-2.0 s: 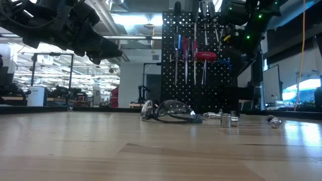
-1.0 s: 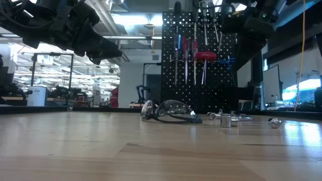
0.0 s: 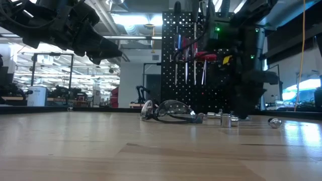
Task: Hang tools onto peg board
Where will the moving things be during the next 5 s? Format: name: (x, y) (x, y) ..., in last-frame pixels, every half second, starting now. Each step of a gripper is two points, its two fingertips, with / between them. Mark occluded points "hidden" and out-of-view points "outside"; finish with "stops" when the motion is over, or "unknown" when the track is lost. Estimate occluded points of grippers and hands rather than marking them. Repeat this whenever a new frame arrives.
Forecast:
short chrome socket extension: (241, 119) (241, 119) (243, 114) (238, 89) (234, 65) (234, 70) (230, 87) hidden hidden hidden hidden
robot's right gripper: (244, 115)/(240, 114) (242, 118)/(238, 117) (239, 118)/(238, 117) (232, 88)/(231, 87) (231, 59)/(232, 59) (236, 67)/(237, 67) (237, 74)/(240, 73) (234, 74)/(237, 74) (208, 56)/(209, 59) (226, 94)/(225, 93) (231, 111)/(230, 109)

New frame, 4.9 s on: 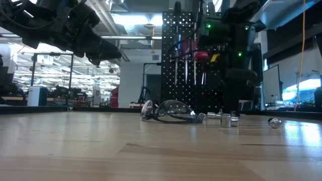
long chrome socket extension: (221, 116) (221, 116) (221, 116) (220, 116) (219, 116) (218, 117) (219, 117) (219, 118) (219, 118) (221, 105) (226, 72)
robot's right gripper: (231, 108)/(230, 106) (232, 117)/(231, 114) (231, 117)/(230, 114) (231, 117)/(230, 114) (229, 115)/(228, 115) (227, 104)/(227, 104) (215, 99)/(215, 100) (229, 114)/(227, 113) (227, 120)/(226, 120) (220, 109)/(220, 109) (226, 70)/(226, 70)

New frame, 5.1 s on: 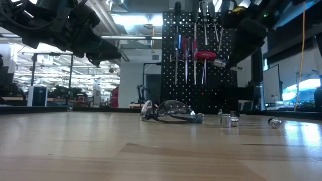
robot's right gripper: (228, 65)/(229, 65) (239, 70)/(240, 70) (236, 75)/(239, 74) (237, 78)/(242, 79) (237, 71)/(243, 73) (226, 84)/(235, 85) (231, 98)/(240, 97) (231, 104)/(240, 103) (232, 109)/(240, 109) (227, 107)/(235, 107) (229, 115)/(237, 114)

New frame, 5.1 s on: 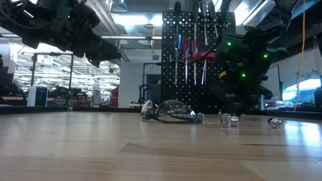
robot's right gripper: (229, 115)/(237, 115) (231, 116)/(234, 115) (224, 96)/(227, 96) (230, 65)/(233, 65) (236, 70)/(240, 69) (229, 79)/(237, 80) (217, 81)/(223, 84) (217, 111)/(224, 110) (217, 116)/(224, 114) (220, 116)/(222, 115) (222, 101)/(224, 100)

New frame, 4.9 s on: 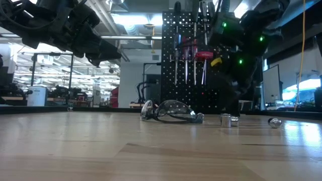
round chrome socket: (200, 117) (200, 117) (200, 117) (200, 117) (200, 117) (200, 117) (200, 117) (200, 117) (200, 117) (206, 99) (214, 73)
robot's right gripper: (222, 106)/(224, 106) (226, 67)/(229, 68) (238, 67)/(242, 67) (235, 73)/(243, 72) (209, 60)/(216, 64) (198, 87)/(207, 92) (195, 105)/(206, 110) (195, 116)/(205, 120) (200, 118)/(203, 119) (200, 94)/(203, 95) (228, 61)/(232, 62)

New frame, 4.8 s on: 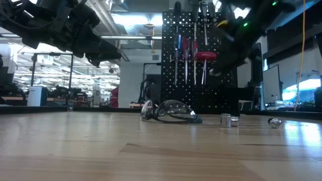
medium chrome socket: (233, 121) (233, 121) (233, 121) (233, 121) (233, 121) (233, 121) (233, 121) (233, 121) (233, 121) (232, 120) (238, 94)
robot's right gripper: (215, 70)/(219, 72) (240, 66)/(244, 66) (241, 74)/(246, 73) (230, 74)/(239, 76) (233, 63)/(235, 70) (241, 92)/(238, 98) (239, 115)/(237, 118) (228, 114)/(230, 118) (230, 121)/(233, 124) (234, 125)/(235, 125) (237, 93)/(238, 93)

